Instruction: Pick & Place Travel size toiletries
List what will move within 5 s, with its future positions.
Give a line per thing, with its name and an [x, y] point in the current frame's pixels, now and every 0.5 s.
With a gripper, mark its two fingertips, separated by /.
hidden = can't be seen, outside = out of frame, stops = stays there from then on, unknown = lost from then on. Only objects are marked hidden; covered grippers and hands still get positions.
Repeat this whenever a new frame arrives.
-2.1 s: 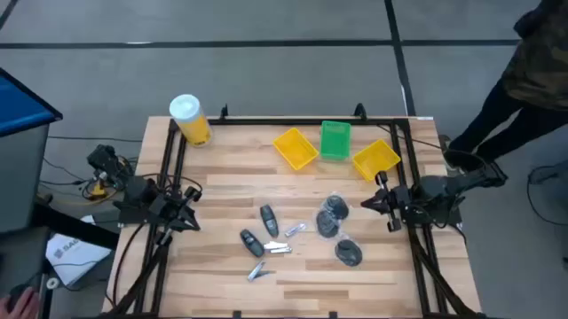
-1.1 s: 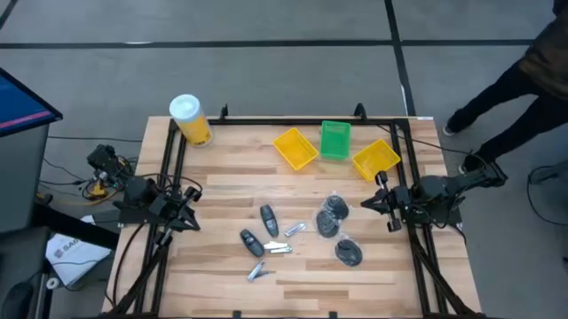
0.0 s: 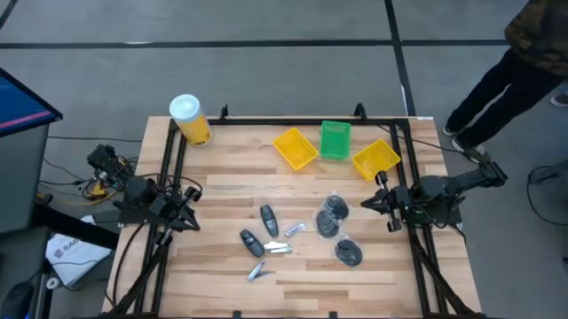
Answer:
robot's left gripper: [199, 230]/[199, 230] [199, 230]/[199, 230] [199, 230]/[199, 230] [186, 219]/[186, 219] [183, 214]/[183, 214] [196, 213]/[196, 213] stops
robot's right gripper: [361, 204]/[361, 204] [361, 204]/[361, 204] [361, 204]/[361, 204] [361, 204]/[361, 204] [385, 184]/[385, 184] [377, 172]/[378, 169] [352, 200]/[362, 189] [336, 200]/[345, 190] [334, 203]/[342, 192] [333, 203]/[337, 197] [336, 196]/[337, 195]

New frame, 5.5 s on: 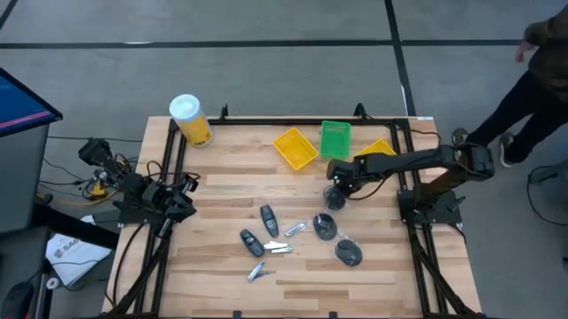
black round item in clear wrap: [335, 198] [345, 176] [369, 158] [379, 155] [377, 159] [377, 159] [378, 159] [377, 161] stops
robot's right gripper: [339, 189]/[339, 189] [349, 167]/[349, 167] [383, 152]/[383, 152] [391, 152]/[391, 152] [387, 154]/[389, 154] [384, 154]/[391, 153] [379, 142]/[391, 139] [357, 181]/[365, 176] [359, 231]/[368, 220] [352, 246]/[359, 231] [351, 247]/[357, 233]

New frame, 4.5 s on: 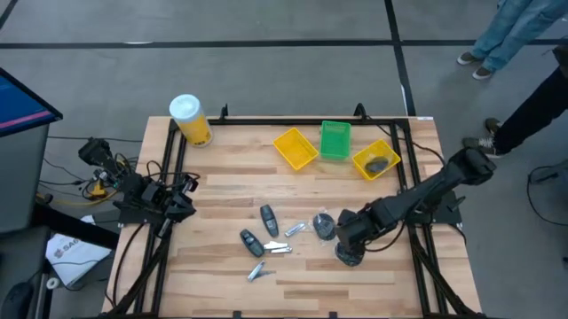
black round item in clear wrap: [348, 253] [348, 253] [348, 251] [349, 250] [350, 248] [351, 242] [341, 225] [335, 189] [344, 163] [355, 162] [367, 161]
robot's right gripper: [352, 246]/[359, 231] [351, 247]/[357, 233] [350, 247]/[356, 236] [352, 243]/[353, 240] [352, 241]/[352, 241] [353, 234]/[353, 234] [349, 222]/[349, 222] [341, 180]/[341, 180] [363, 158]/[363, 158] [388, 154]/[388, 154] [388, 157]/[388, 157]

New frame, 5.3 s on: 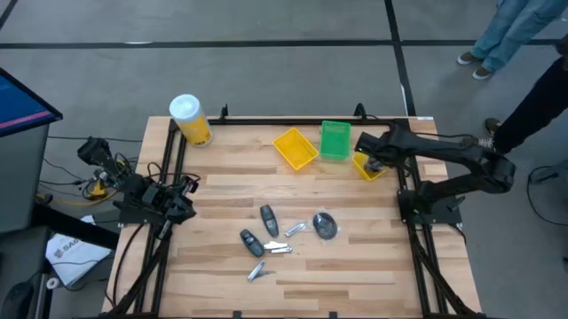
robot's right gripper: [386, 157]/[386, 157] [382, 157]/[383, 158] [372, 146]/[383, 150] [340, 148]/[352, 143] [320, 193]/[331, 181] [313, 218]/[320, 204] [307, 222]/[314, 208] [307, 222]/[314, 209] [314, 222]/[319, 212] [317, 218]/[317, 217] [314, 212]/[314, 212]

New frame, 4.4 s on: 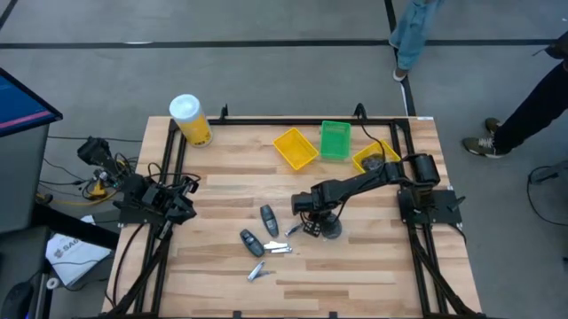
black round item in clear wrap: [330, 226] [327, 224] [326, 189] [356, 157] [367, 154] [372, 158] stops
robot's right gripper: [316, 218]/[317, 216] [315, 215]/[315, 215] [316, 176]/[316, 176] [355, 137]/[355, 137] [376, 136]/[376, 136] [376, 143]/[376, 143] [377, 145]/[378, 145] [374, 145]/[384, 144] [371, 122]/[383, 121] [355, 105]/[361, 99] [379, 92]/[379, 91]

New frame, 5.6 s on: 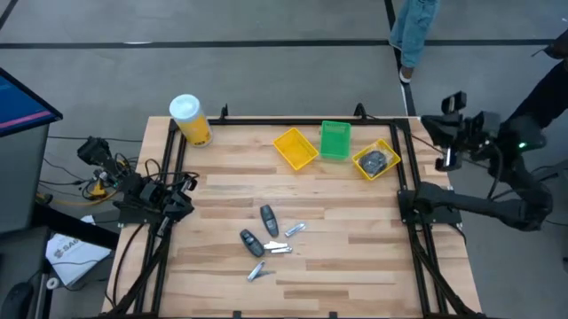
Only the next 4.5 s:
robot's left gripper: [194, 209]/[194, 209] [197, 202]/[197, 202] [170, 179]/[170, 179] [179, 188]/[179, 188] [191, 193]/[191, 193] [193, 194]/[193, 194] [192, 213]/[192, 213] [174, 199]/[174, 199] [149, 175]/[149, 175] [226, 152]/[227, 155]
robot's right gripper: [420, 118]/[420, 118] [403, 139]/[403, 139] [415, 140]/[415, 140] [394, 152]/[394, 152] [371, 173]/[371, 173] [369, 180]/[369, 180] [364, 185]/[364, 185] [360, 189]/[360, 189] stops

